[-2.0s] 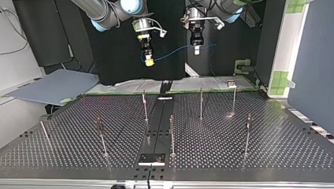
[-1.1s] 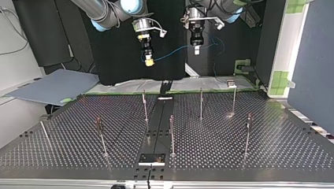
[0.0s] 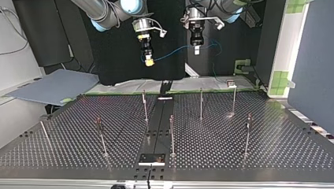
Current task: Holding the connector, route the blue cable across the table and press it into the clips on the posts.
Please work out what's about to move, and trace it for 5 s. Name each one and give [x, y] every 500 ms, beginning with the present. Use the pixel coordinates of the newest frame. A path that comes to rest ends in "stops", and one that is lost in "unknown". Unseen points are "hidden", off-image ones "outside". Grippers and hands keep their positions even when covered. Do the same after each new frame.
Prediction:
blue cable with yellow connector: [196, 49] [194, 51] [193, 51] [193, 51] [193, 51] [193, 49] [193, 48] [194, 47] [196, 46] [195, 50] [198, 56]
robot's left gripper: [197, 54] [197, 54] [197, 54] [197, 54] [197, 54] [197, 54] [197, 54] [197, 51] [197, 51] [200, 55] [207, 61]
robot's right gripper: [150, 62] [150, 62] [150, 62] [150, 62] [150, 62] [152, 61] [153, 53] [153, 52] [153, 53] [153, 59] [159, 71]

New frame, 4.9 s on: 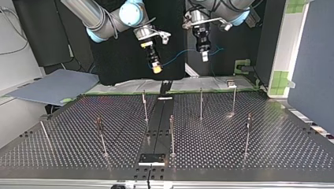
blue cable with yellow connector: [197, 54] [199, 63] [204, 70] [215, 77] [222, 86] [227, 93] [229, 98] [232, 100] [233, 103] [234, 106] [234, 108]
robot's left gripper: [205, 60] [211, 67] [216, 75] [234, 83] [252, 95] [260, 105] [264, 113] [275, 120] [274, 128] [274, 136] [272, 138]
robot's right gripper: [158, 68] [162, 79] [172, 85] [176, 96] [186, 101] [190, 109] [193, 117] [197, 118] [196, 122] [195, 128] [190, 131]

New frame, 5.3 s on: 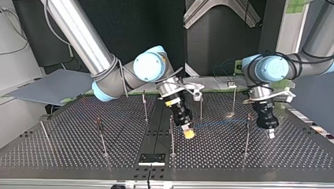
robot's left gripper: [272, 137] [266, 131] [267, 119] [258, 105] [253, 101] [242, 105] [234, 114] [233, 124] [232, 123] [232, 122] [231, 112]
robot's right gripper: [190, 131] [191, 129] [190, 125] [191, 124] [191, 122] [190, 122] [189, 122] [188, 123] [188, 123] [187, 122] [184, 113]

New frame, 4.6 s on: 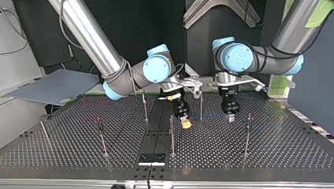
blue cable with yellow connector: [233, 110] [234, 105] [233, 99] [233, 96] [233, 97] [233, 100] [233, 103] [231, 103] [230, 101] [229, 99] [227, 97]
robot's left gripper: [232, 121] [231, 109] [225, 94] [218, 87] [217, 92] [216, 98] [217, 107] [219, 106] [217, 100] [211, 92] [202, 90]
robot's right gripper: [187, 121] [183, 111] [178, 100] [177, 95] [176, 92] [173, 97] [168, 101] [165, 102] [164, 103] [163, 103] [162, 101]

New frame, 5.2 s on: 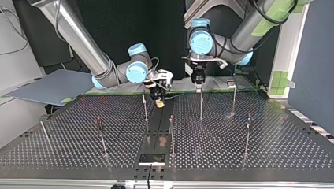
blue cable with yellow connector: [226, 96] [224, 96] [224, 97] [223, 99] [222, 99] [222, 100] [221, 100] [220, 99] stops
robot's left gripper: [198, 89] [190, 89] [187, 94] [182, 97] [181, 99] [182, 100] [186, 102] [188, 105] [192, 108] [193, 115] [190, 115]
robot's right gripper: [161, 101] [160, 101] [160, 99] [160, 99] [160, 99] [160, 102] [154, 108] [150, 107] [147, 109] stops

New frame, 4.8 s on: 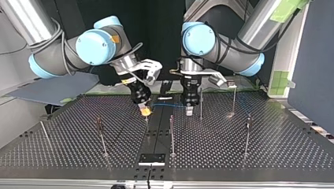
blue cable with yellow connector: [219, 100] [218, 102] [217, 105] [215, 107] [213, 108] [211, 105] [208, 103] [207, 102] stops
robot's left gripper: [190, 114] [191, 119] [191, 130] [194, 139] [194, 136] [192, 129] [183, 114] [177, 109] [159, 107] [151, 111] [152, 129]
robot's right gripper: [148, 108] [144, 113] [142, 118] [136, 122] [130, 125] [124, 126] [120, 128] [117, 129] [115, 128] [115, 125] [116, 125]

